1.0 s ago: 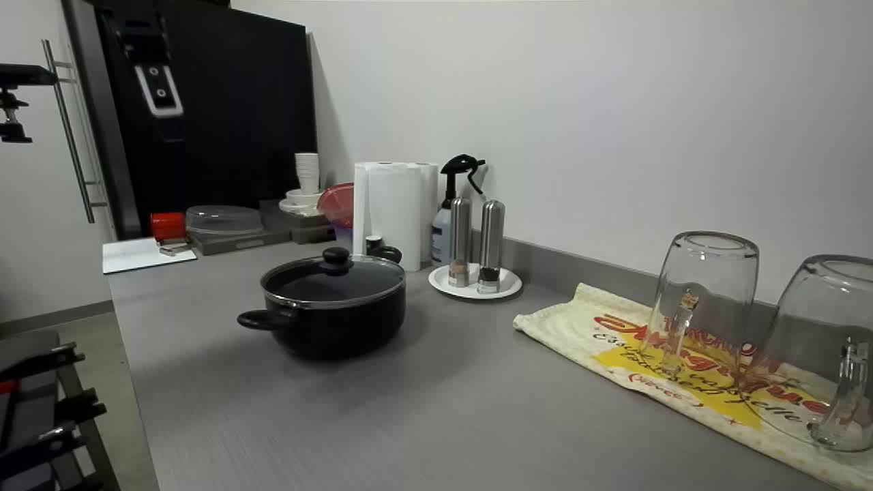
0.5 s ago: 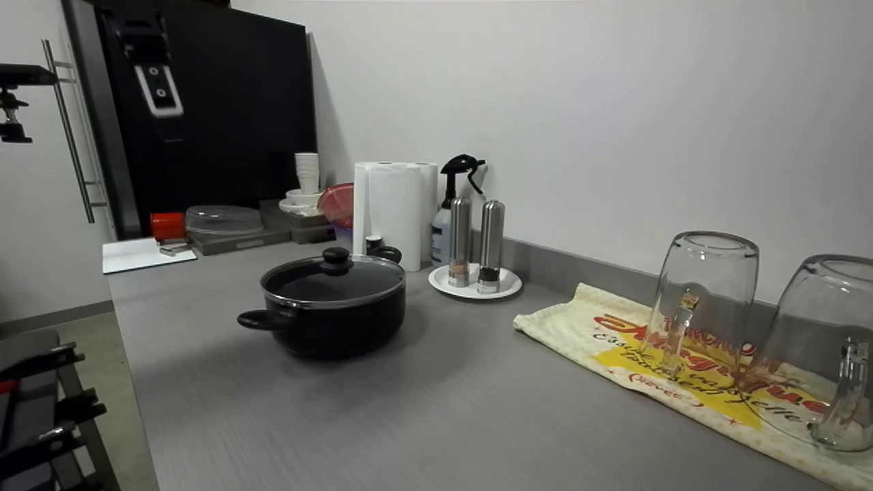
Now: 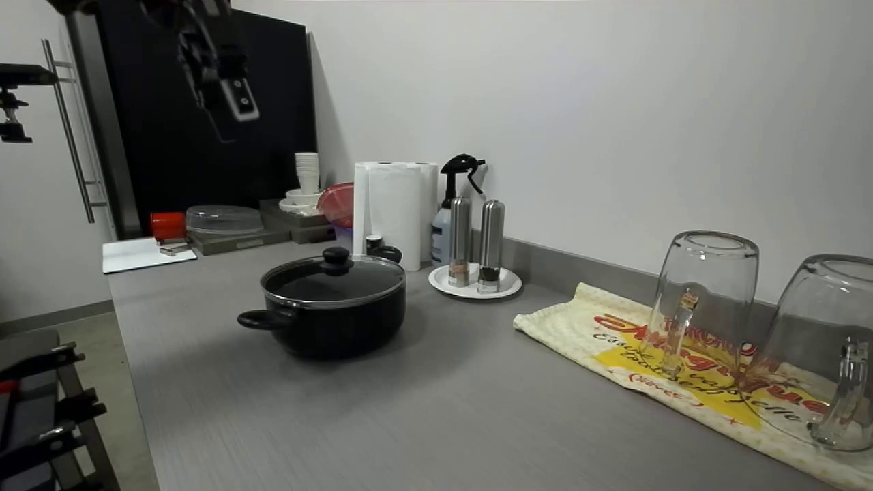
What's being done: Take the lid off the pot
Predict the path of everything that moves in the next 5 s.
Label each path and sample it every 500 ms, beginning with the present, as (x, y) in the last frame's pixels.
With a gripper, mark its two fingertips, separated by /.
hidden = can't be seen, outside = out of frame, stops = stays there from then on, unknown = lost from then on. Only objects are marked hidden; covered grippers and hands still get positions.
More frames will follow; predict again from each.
gripper: (249, 116)/(234, 138) (349, 131)/(318, 146) (396, 183)/(363, 190) (391, 236)/(359, 233) (380, 246)/(348, 239) (363, 250)/(330, 241) (352, 255)/(320, 244) (353, 256)/(321, 245) (352, 261)/(320, 250) (346, 266)/(328, 260) (345, 266)/(328, 260)

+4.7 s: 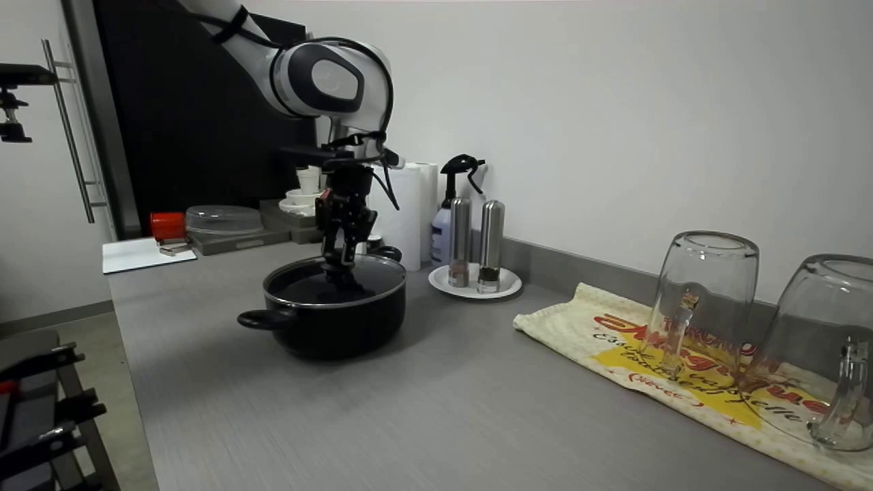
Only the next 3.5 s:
glass lid with black knob: (336, 278) (336, 272) (309, 253) (281, 234) (257, 228) (257, 253) (265, 273) (267, 278)
gripper: (345, 266)/(328, 260) (346, 259)/(329, 253) (337, 220)/(318, 217) (302, 211)/(282, 209) (270, 215)/(249, 215) (270, 240)/(249, 241) (280, 263)/(260, 266) (280, 264)/(260, 266)

